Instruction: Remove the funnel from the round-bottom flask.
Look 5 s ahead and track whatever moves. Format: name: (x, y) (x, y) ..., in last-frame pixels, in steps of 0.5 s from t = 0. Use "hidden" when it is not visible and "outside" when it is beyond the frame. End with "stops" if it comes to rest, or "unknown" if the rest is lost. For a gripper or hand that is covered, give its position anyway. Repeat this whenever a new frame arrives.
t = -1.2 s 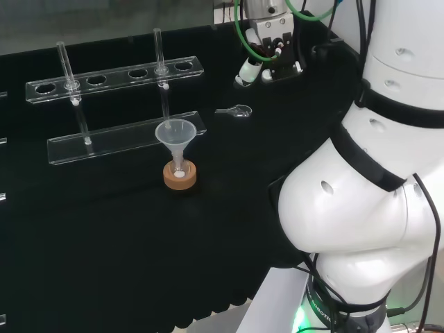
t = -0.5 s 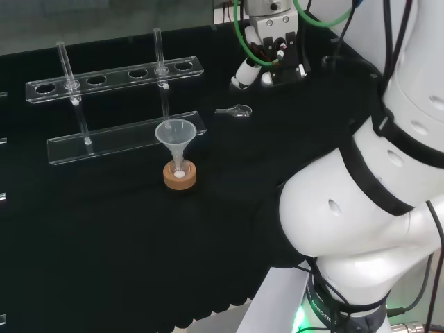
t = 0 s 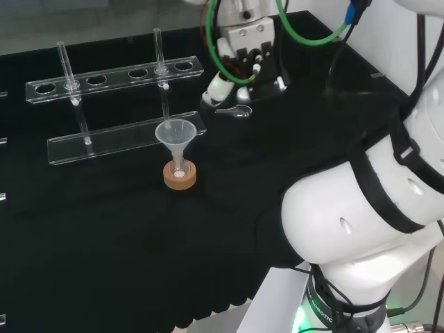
translucent plastic funnel: (176, 141) (176, 141) (176, 141) (176, 141) (176, 141) (176, 141) (176, 141) (177, 141) (177, 138) (174, 134) (173, 120)
robot's hand: (215, 81) (188, 100) (178, 107) (167, 118) (163, 124) (161, 130) (163, 135) (167, 135) (175, 135) (169, 131) (168, 125)

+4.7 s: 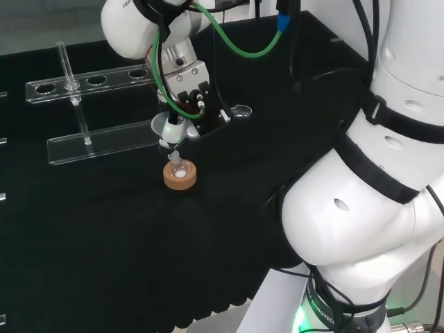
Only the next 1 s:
translucent plastic funnel: (173, 133) (173, 112) (173, 92)
robot's hand: (167, 131) (172, 116) (170, 90)

